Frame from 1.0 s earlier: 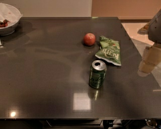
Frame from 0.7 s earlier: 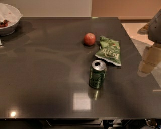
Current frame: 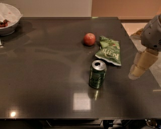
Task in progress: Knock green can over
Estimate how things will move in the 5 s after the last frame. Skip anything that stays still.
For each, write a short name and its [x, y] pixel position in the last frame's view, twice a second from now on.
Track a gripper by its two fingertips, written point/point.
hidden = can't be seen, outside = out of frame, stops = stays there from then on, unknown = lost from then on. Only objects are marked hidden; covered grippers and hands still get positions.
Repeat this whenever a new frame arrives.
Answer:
green soda can: [98, 74] [98, 74] [98, 74] [98, 74] [98, 74] [97, 75] [97, 75] [96, 72] [93, 66] [91, 63] [90, 63]
robot gripper: [132, 78]/[131, 37] [123, 83]/[122, 43] [114, 88]/[113, 48] [108, 90]/[108, 52] [104, 91]/[103, 53] [99, 89]/[100, 56] [93, 82]/[96, 63] [92, 78]/[94, 60] [89, 71]/[92, 52] [87, 69]/[88, 51] [87, 70]/[85, 51]

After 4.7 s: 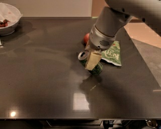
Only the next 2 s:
green soda can: [91, 62] [89, 63] [88, 65] [86, 67] [82, 70]
robot gripper: [87, 69]/[87, 50] [87, 70]/[84, 52] [86, 73]/[83, 54] [86, 77]/[83, 54] [89, 85]/[84, 49]

